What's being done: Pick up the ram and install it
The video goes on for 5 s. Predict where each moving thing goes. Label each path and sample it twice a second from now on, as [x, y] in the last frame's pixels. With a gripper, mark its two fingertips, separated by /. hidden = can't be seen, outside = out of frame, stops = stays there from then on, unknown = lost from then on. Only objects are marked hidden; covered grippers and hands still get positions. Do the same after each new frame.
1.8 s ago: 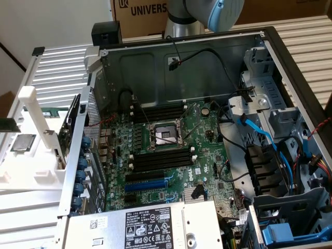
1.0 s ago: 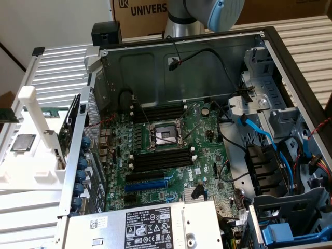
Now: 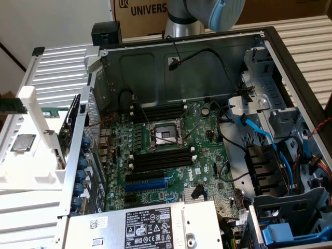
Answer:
green RAM stick: [5, 106] [8, 101] [10, 97] [12, 92] [15, 88] [23, 82] [32, 76] [45, 72] [58, 71] [72, 69] [86, 68]
black robot gripper: outside outside outside outside [17, 89]/[18, 86] [25, 84]/[26, 81] [35, 77]/[36, 74] [48, 74]/[49, 71] [62, 72]/[63, 69] [76, 70]/[77, 67] [90, 69]/[91, 66]

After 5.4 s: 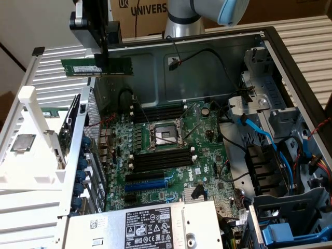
green RAM stick: [97, 67] [109, 71] [120, 75] [132, 80] [135, 85] [136, 89] [136, 91] [137, 91] [138, 91] [139, 91] [141, 90]
black robot gripper: [101, 67]/[102, 64] [113, 72]/[114, 69] [126, 76]/[126, 73] [138, 81]/[138, 77] [141, 86]/[141, 83] [142, 90]/[142, 87] [143, 92]/[143, 88] [144, 92]/[143, 89] [145, 92]/[145, 89] [146, 92]/[146, 89] [148, 91]/[148, 88]

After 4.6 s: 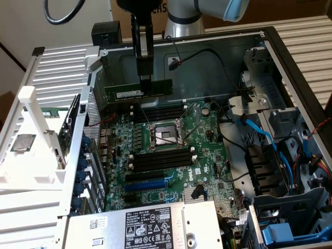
green RAM stick: [139, 91] [142, 90] [144, 89] [147, 89] [151, 91] [154, 93] [158, 95] [159, 99] [159, 103] [160, 108] [160, 112]
black robot gripper: [146, 92]/[146, 89] [149, 91]/[148, 88] [151, 90]/[151, 87] [155, 90]/[154, 87] [158, 92]/[158, 89] [162, 93]/[161, 90] [165, 95]/[165, 92] [167, 99]/[166, 96] [167, 104]/[167, 101] [168, 108]/[167, 105] [168, 112]/[168, 109]

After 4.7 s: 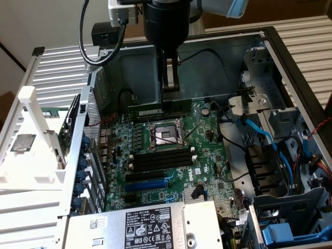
green RAM stick: [160, 109] [160, 113] [161, 117] [161, 120] [162, 123] [162, 126] [162, 129] [162, 132] [162, 136] [162, 138] [162, 141]
black robot gripper: [168, 110]/[168, 107] [168, 114]/[168, 110] [169, 117]/[168, 114] [169, 120]/[168, 117] [169, 123]/[169, 120] [169, 127]/[169, 124] [169, 130]/[169, 127] [169, 133]/[169, 130] [169, 136]/[169, 133] [169, 139]/[168, 136] [169, 141]/[168, 138]

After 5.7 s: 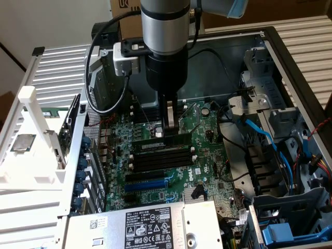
green RAM stick: [162, 143] [162, 144] [163, 146] [163, 148] [162, 149] [162, 150] [162, 151] stops
black robot gripper: [169, 144]/[168, 141] [169, 145]/[168, 142] [169, 147]/[169, 144] [170, 149]/[169, 146] [169, 150]/[168, 147] [168, 151]/[168, 148] [168, 153]/[168, 149] [168, 154]/[168, 151] stops

